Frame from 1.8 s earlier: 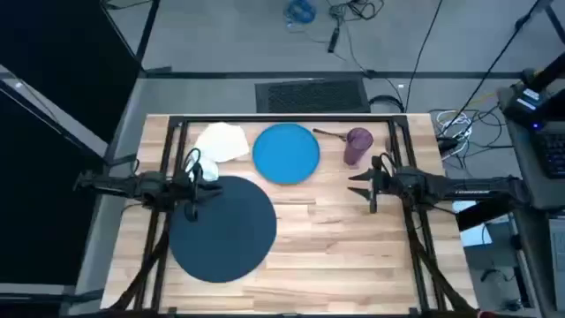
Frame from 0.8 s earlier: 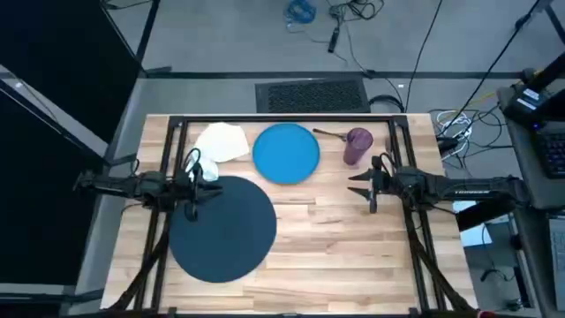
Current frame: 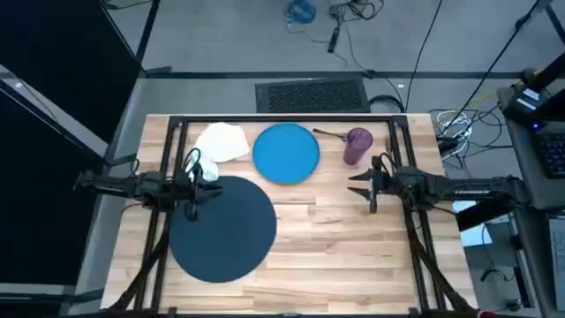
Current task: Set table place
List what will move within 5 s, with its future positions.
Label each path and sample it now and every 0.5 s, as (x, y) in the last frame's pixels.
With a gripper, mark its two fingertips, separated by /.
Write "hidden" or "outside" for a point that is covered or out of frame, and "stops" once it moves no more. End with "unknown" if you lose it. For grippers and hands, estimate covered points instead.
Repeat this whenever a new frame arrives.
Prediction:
left gripper: (222, 187)/(222, 192) (222, 187)/(222, 192) (219, 181)/(219, 186) (203, 156)/(204, 161) (199, 130)/(202, 136) (209, 117)/(212, 125) (228, 137)/(227, 146) (236, 157)/(232, 166) (221, 173)/(217, 182) (208, 188)/(204, 196) (206, 197)/(201, 205)
right gripper: (348, 178)/(347, 187) (348, 178)/(347, 187) (349, 174)/(347, 183) (361, 155)/(358, 164) (360, 131)/(355, 140) (343, 116)/(337, 126) (317, 133)/(312, 142) (298, 149)/(296, 158) (295, 158)/(293, 166) (292, 167)/(290, 176) (291, 184)/(291, 193)

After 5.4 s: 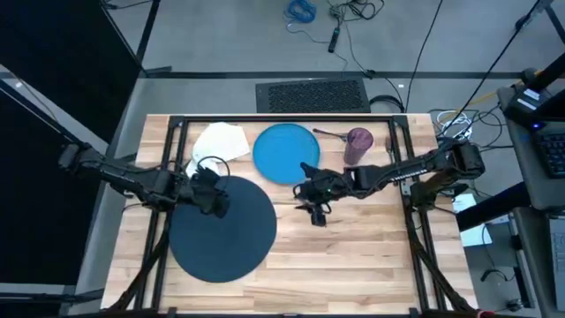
dark round placemat: (222, 229) (222, 229) (222, 229) (225, 229) (236, 233) (254, 242) (269, 249) (275, 250) (280, 250) stops
left gripper: (213, 202)/(207, 210) (216, 210)/(211, 217) (218, 217)/(214, 223) (222, 219)/(218, 225) (234, 224)/(229, 230) (251, 232)/(247, 238) (267, 238)/(262, 244) (271, 232)/(265, 239) (275, 226)/(268, 233) (259, 172)/(253, 180) (251, 136)/(243, 144)
right gripper: (295, 198)/(295, 208) (298, 206)/(299, 216) (301, 215)/(303, 225) (302, 216)/(303, 227) (300, 213)/(302, 223) (305, 205)/(307, 216) (314, 196)/(315, 207) (317, 187)/(317, 198) (320, 178)/(319, 189) (309, 178)/(308, 189) (305, 176)/(303, 187)

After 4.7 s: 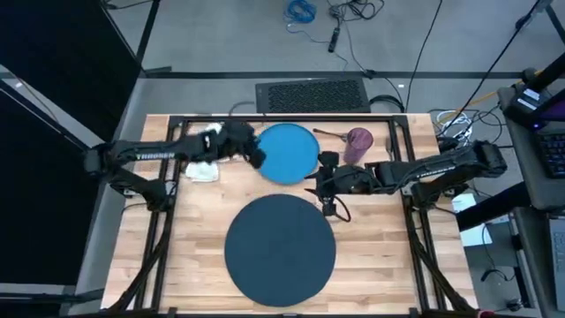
blue plate: (286, 154) (286, 154) (286, 154) (286, 154) (286, 156) (282, 164) (280, 168) (276, 183) (271, 216) (273, 252) (279, 263)
left gripper: (252, 150)/(246, 158) (250, 126)/(240, 135) (257, 131)/(245, 140) (260, 136)/(250, 138) (260, 142)/(254, 142) (259, 148)/(255, 147) (257, 146)/(254, 144) (253, 157)/(249, 155) (251, 184)/(248, 183) (257, 216)/(254, 215) (264, 227)/(260, 224)

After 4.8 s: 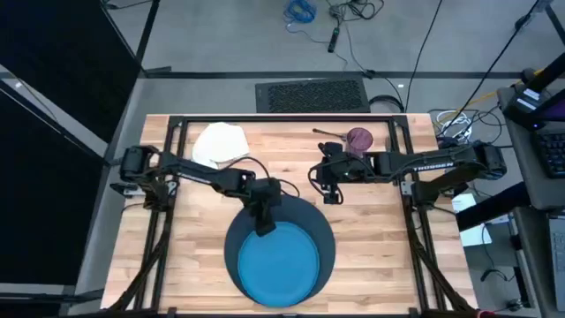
white napkin: (216, 150) (216, 150) (216, 150) (216, 150) (216, 150) (216, 150) (216, 150) (216, 150) (216, 152) (217, 154) (226, 158)
left gripper: (263, 227)/(260, 225) (265, 227)/(261, 223) (268, 226)/(263, 220) (268, 203)/(258, 199) (257, 171)/(246, 172) (242, 141)/(231, 147) (234, 135)/(223, 144) (232, 136)/(222, 146) (231, 141)/(225, 147) (231, 145)/(228, 148) (237, 146)/(235, 149)

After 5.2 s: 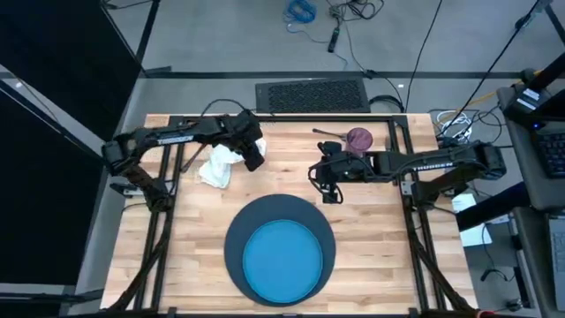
white napkin: (231, 159) (237, 160) (243, 161) (246, 160) (249, 159) (250, 160) (253, 160) (255, 161) (259, 159) (277, 153) (286, 153)
left gripper: (241, 147)/(238, 149) (243, 143)/(241, 146) (246, 139)/(244, 142) (249, 137)/(248, 139) (255, 133)/(253, 136) (260, 135)/(259, 138) (265, 136)/(263, 139) (267, 138)/(265, 140) (266, 140)/(264, 142) (265, 141)/(264, 144) (258, 135)/(257, 137)
right gripper: (309, 168)/(308, 179) (297, 165)/(296, 177) (286, 163)/(285, 174) (282, 164)/(280, 176) (280, 164)/(277, 178) (279, 163)/(276, 174) (280, 162)/(278, 173) (285, 160)/(284, 163) (291, 154)/(290, 157) (307, 132)/(306, 134) (313, 119)/(312, 121)

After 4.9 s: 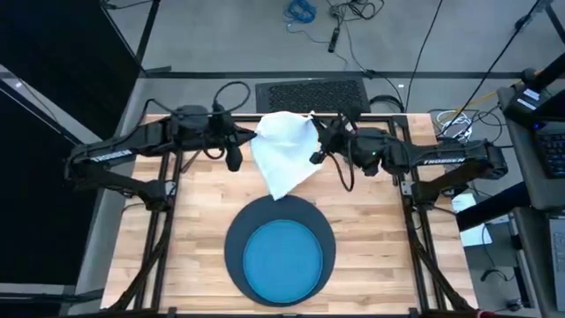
white napkin: (286, 152) (288, 156) (290, 161) (290, 165) (290, 170) (289, 174) (286, 177) (284, 179) (285, 178) (285, 174) (285, 166)
left gripper: (257, 133)/(256, 136) (262, 139)/(261, 142) (267, 145)/(266, 148) (268, 153)/(267, 156) (269, 162)/(268, 165) (269, 170)/(268, 172) (268, 173)/(267, 176) (266, 177)/(265, 180) (265, 175)/(264, 177) (263, 165)/(263, 167) (261, 149)/(260, 152)
right gripper: (313, 117)/(312, 120) (313, 123)/(312, 125) (313, 128)/(312, 131) (313, 137)/(312, 139) (314, 145)/(313, 148) (313, 153)/(312, 156) (307, 159)/(306, 162) (301, 163)/(301, 165) (299, 162)/(298, 165) (296, 156)/(295, 158) (296, 142)/(295, 145)

